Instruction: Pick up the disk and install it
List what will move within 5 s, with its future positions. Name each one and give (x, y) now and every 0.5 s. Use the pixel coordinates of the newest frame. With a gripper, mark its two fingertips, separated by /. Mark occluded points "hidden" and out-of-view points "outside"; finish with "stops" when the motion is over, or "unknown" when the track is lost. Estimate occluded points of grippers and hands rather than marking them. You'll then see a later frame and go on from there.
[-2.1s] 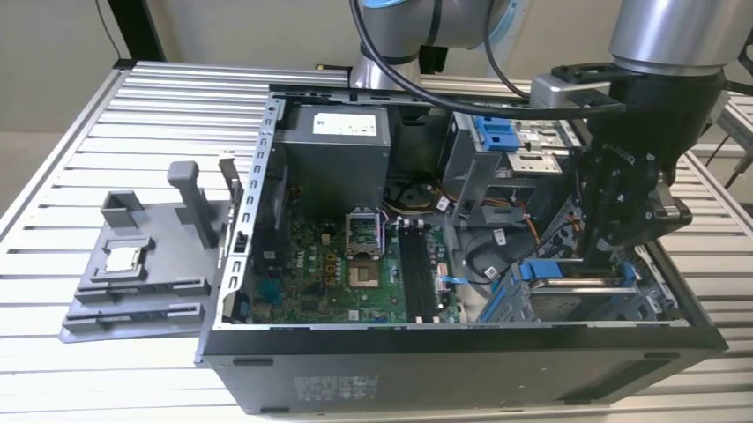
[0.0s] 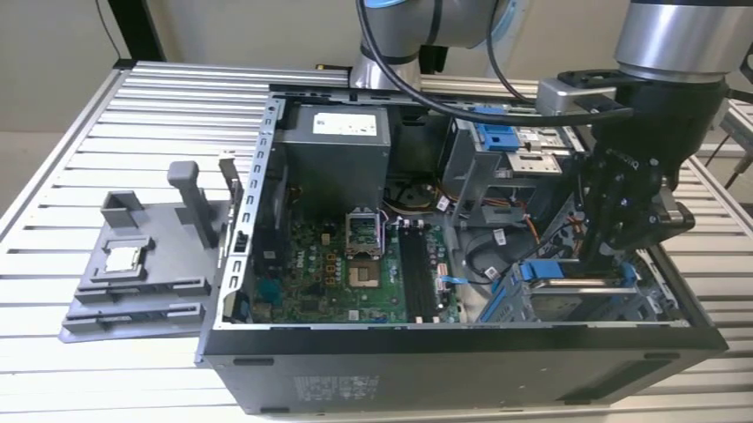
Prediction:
gripper: (601, 263)/(601, 263) (603, 260)/(603, 260) (584, 225)/(635, 279) (584, 228)/(636, 281) (584, 228)/(637, 281) (588, 224)/(642, 277) (612, 254)/(612, 254) (610, 259)/(610, 259) (607, 264)/(607, 264) (611, 259)/(611, 259) (621, 247)/(621, 247)

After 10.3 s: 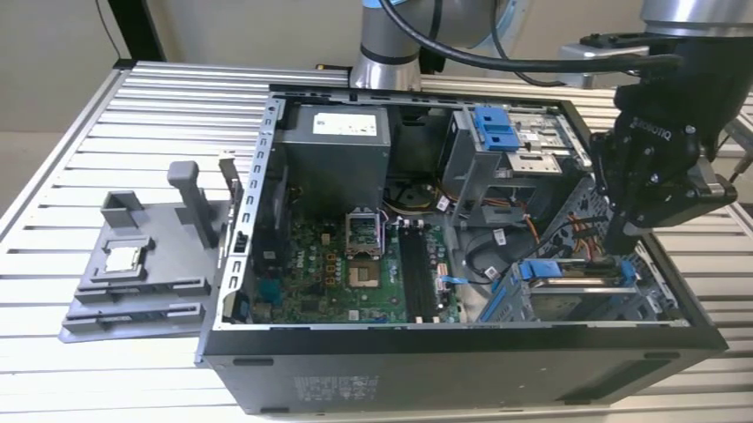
gripper: (626, 247)/(626, 247) (630, 247)/(630, 247) (633, 246)/(633, 246) (636, 244)/(636, 244) (638, 241)/(638, 241) (639, 239)/(639, 239) (641, 236)/(641, 236) (641, 233)/(641, 233) (641, 232)/(641, 232) (641, 232)/(641, 232) (598, 204)/(697, 241)

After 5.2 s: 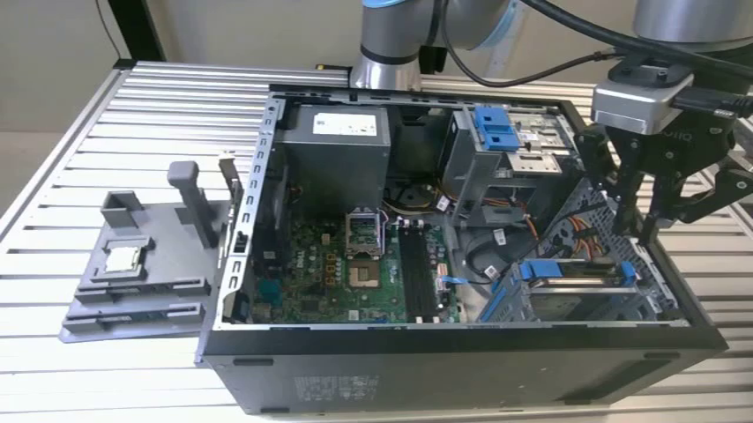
gripper: (598, 204)/(697, 241) (599, 206)/(698, 242) (597, 207)/(697, 239) (595, 207)/(697, 235) (593, 207)/(695, 230) (593, 207)/(695, 227) (593, 207)/(695, 227) (593, 207)/(695, 227) (592, 206)/(694, 227) (615, 216)/(666, 226) (637, 225)/(637, 225)

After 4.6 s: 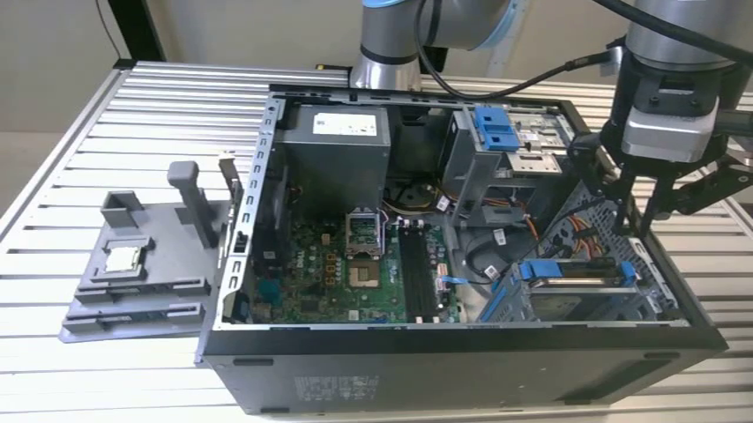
gripper: (637, 225)/(637, 225) (637, 225)/(637, 225) (635, 225)/(635, 225) (634, 225)/(634, 225) (633, 225)/(633, 225) (632, 225)/(632, 225) (624, 225)/(624, 225) stops

